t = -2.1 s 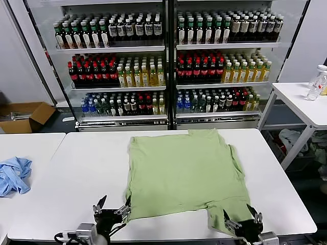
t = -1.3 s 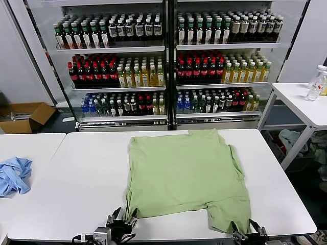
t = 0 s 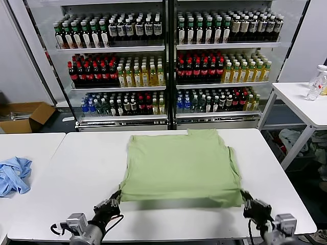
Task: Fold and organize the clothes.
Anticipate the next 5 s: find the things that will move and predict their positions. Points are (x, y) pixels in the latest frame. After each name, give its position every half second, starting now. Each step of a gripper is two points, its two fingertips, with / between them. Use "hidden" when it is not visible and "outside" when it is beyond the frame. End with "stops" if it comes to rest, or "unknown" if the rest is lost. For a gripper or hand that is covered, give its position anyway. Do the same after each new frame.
light green shirt: (181, 168) (180, 160) (180, 160) (180, 160) (179, 160) (179, 162) (177, 174) (174, 182) (174, 182) (174, 182) (171, 181)
robot's left gripper: (119, 192)/(120, 192) (122, 176)/(123, 176) (128, 167)/(132, 167) (121, 173)/(135, 173) (124, 178)/(133, 178) (127, 182)/(128, 182) (115, 197)/(117, 197) (99, 193)/(109, 192) (103, 165)/(121, 164) (113, 155)/(130, 154) (117, 155)/(126, 155)
robot's right gripper: (244, 186)/(243, 186) (232, 160)/(230, 160) (228, 156)/(222, 158) (249, 169)/(231, 172) (241, 175)/(230, 177) (234, 178)/(233, 178) (239, 195)/(238, 196) (247, 180)/(235, 182) (229, 146)/(212, 149) (218, 136)/(202, 138) (206, 142)/(198, 143)

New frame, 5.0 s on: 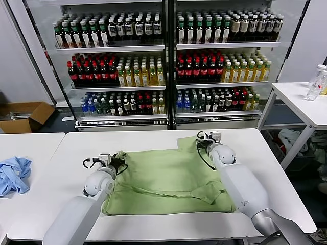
light green shirt: (171, 181) (171, 180) (172, 179) (173, 189) (173, 190) (173, 190) (160, 189) (128, 185) (131, 184) (140, 185) (140, 185)
robot's left gripper: (117, 155)/(126, 155) (121, 153)/(122, 153) (120, 153)/(121, 153) (119, 168)/(120, 168) (109, 177)/(120, 179) (113, 186)/(123, 187) (114, 189)/(115, 189) (67, 169)/(68, 169) (103, 162)/(104, 161) (143, 168)/(145, 167) (135, 169)/(146, 166)
robot's right gripper: (206, 142)/(198, 143) (202, 138)/(201, 138) (218, 139)/(217, 139) (232, 168)/(230, 168) (241, 181)/(227, 181) (248, 184)/(227, 186) (249, 182)/(228, 183) (248, 178)/(227, 180) (247, 177)/(227, 179) (247, 178)/(226, 179) (245, 179)/(224, 180)

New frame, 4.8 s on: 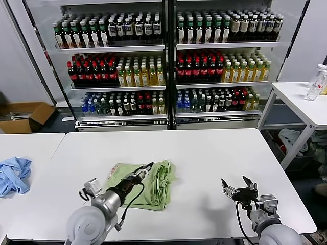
light green shirt: (140, 185) (140, 185) (141, 185) (135, 185) (105, 182) (94, 178) (110, 176) (136, 176) (158, 176) (160, 175) (173, 172)
robot's left gripper: (147, 167)/(154, 165) (109, 175)/(126, 171) (108, 181)/(121, 179) (118, 181)/(121, 180) (111, 177)/(111, 177) (58, 158)/(59, 158) (126, 156)/(127, 156) (175, 158)/(178, 157) (146, 154)/(160, 151) (104, 163)/(124, 158) (98, 165)/(118, 160)
robot's right gripper: (245, 178)/(224, 179) (245, 181)/(224, 182) (249, 182)/(228, 183) (252, 182)/(230, 184) (252, 181)/(230, 182) (246, 177)/(225, 179) (246, 174)/(224, 176) (245, 171)/(224, 173) (219, 170)/(200, 172) (188, 167)/(175, 169) (191, 161)/(188, 162)

